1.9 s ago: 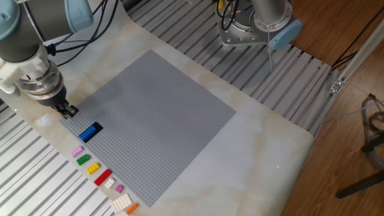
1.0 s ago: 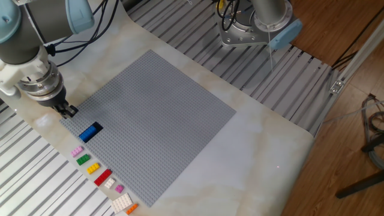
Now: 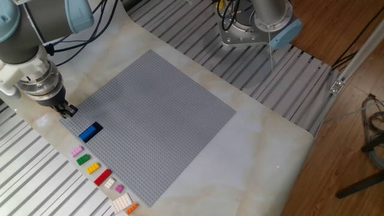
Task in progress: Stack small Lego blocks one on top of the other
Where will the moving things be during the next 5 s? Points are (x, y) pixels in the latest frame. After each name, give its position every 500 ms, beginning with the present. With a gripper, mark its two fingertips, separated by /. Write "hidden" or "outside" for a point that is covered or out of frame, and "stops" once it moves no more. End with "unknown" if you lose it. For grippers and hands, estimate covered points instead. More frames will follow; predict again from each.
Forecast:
gripper: (67, 116)/(66, 116) (66, 116)/(66, 116) (66, 116)/(66, 116) (65, 116)/(65, 115) (65, 115)/(64, 115) (66, 117)/(66, 116) (66, 119)/(65, 118) (64, 123)/(59, 120) (64, 125)/(62, 124) (62, 120)/(62, 119) (64, 112)/(64, 112)

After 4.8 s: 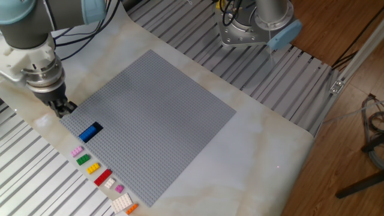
gripper: (62, 116)/(62, 116) (65, 110)/(65, 110) (65, 111)/(65, 111) (65, 114)/(65, 114) (67, 116)/(67, 116) (68, 119)/(68, 118) (68, 117)/(65, 115) (66, 121)/(61, 118) (67, 136)/(60, 131) (70, 148)/(63, 142) (75, 155)/(67, 148)

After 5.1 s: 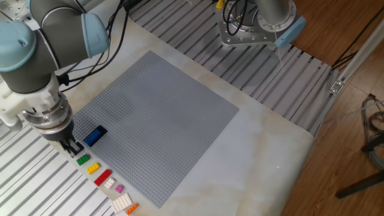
light pink brick: (77, 151) (77, 151) (77, 151) (77, 152) (77, 152) (77, 151) (76, 150) (77, 148) (80, 144) (84, 140) (88, 137)
gripper: (75, 156)/(68, 148) (77, 159)/(70, 151) (78, 157)/(71, 150) (79, 157)/(72, 149) (79, 156)/(72, 149) (79, 154)/(76, 151) (78, 150)/(77, 150) (75, 149)/(75, 149) (78, 145)/(78, 145) (85, 138)/(85, 138) (89, 137)/(89, 137)

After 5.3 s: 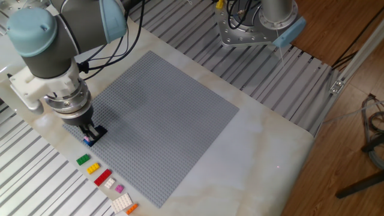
gripper: (90, 137)/(90, 137) (91, 137)/(91, 137) (93, 136)/(92, 136) (92, 138)/(92, 138) (92, 136)/(92, 135) (93, 137)/(92, 136) (93, 141)/(88, 137) (98, 141)/(86, 133) (98, 142)/(86, 134) (97, 140)/(86, 132) (94, 137)/(91, 134)

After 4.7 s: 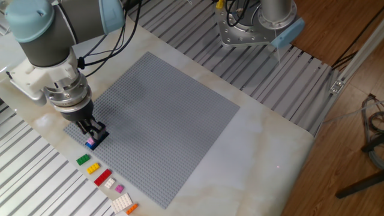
gripper: (96, 139)/(88, 133) (93, 135)/(93, 135) (96, 135)/(95, 135) (96, 137)/(96, 137) (96, 134)/(96, 134) (93, 137)/(91, 134) (88, 148)/(79, 140) (85, 157)/(74, 147) (84, 164)/(75, 155) (84, 167)/(75, 158) (84, 167)/(77, 158)

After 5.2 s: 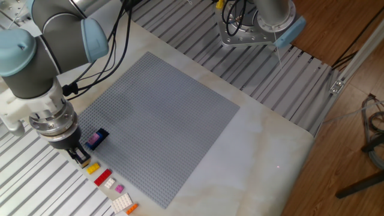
green brick: (83, 160) (83, 160) (83, 158) (83, 157) (83, 151) (86, 143) (89, 138) stops
gripper: (85, 166)/(78, 158) (86, 163)/(81, 158) (86, 158)/(85, 158) (84, 158)/(84, 158) (81, 151)/(81, 151) (85, 141)/(85, 141) (91, 137)/(91, 137) (92, 136)/(92, 135) (93, 136)/(92, 136) (93, 138)/(93, 138) (92, 139)/(92, 139)

